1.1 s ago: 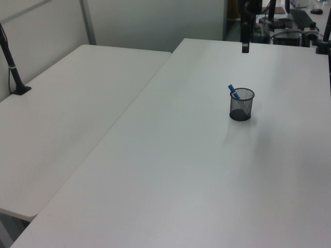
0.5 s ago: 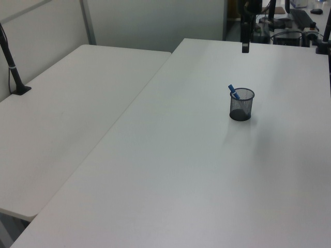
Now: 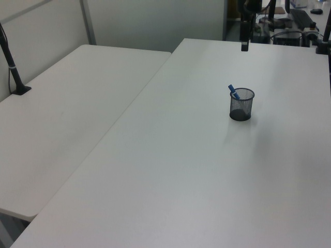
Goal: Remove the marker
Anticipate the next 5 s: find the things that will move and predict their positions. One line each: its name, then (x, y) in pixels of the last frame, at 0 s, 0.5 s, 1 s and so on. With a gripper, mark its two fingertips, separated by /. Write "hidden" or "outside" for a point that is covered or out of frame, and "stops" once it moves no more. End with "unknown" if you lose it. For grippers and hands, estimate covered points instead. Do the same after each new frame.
blue and white marker: (239, 100) (239, 100) (239, 100) (239, 100) (239, 100) (239, 100) (239, 94) (240, 82) (242, 78) (244, 105) (239, 128)
gripper: (249, 40)/(244, 51) (250, 42)/(243, 53) (239, 58)/(234, 69) (236, 74)/(232, 84) (231, 87)/(228, 93) (230, 90)/(229, 92) (229, 85)/(228, 87) (229, 62)/(228, 64) (230, 65)/(230, 67) (231, 93)/(231, 96) (225, 116)/(224, 119)

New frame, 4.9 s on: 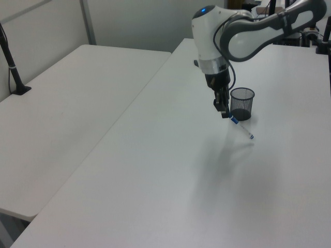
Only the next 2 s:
blue and white marker: (240, 126) (236, 139) stops
gripper: (226, 114)/(225, 117) (224, 116)/(221, 126) (220, 93)/(214, 107) (238, 42)/(230, 52) (252, 39)/(244, 49)

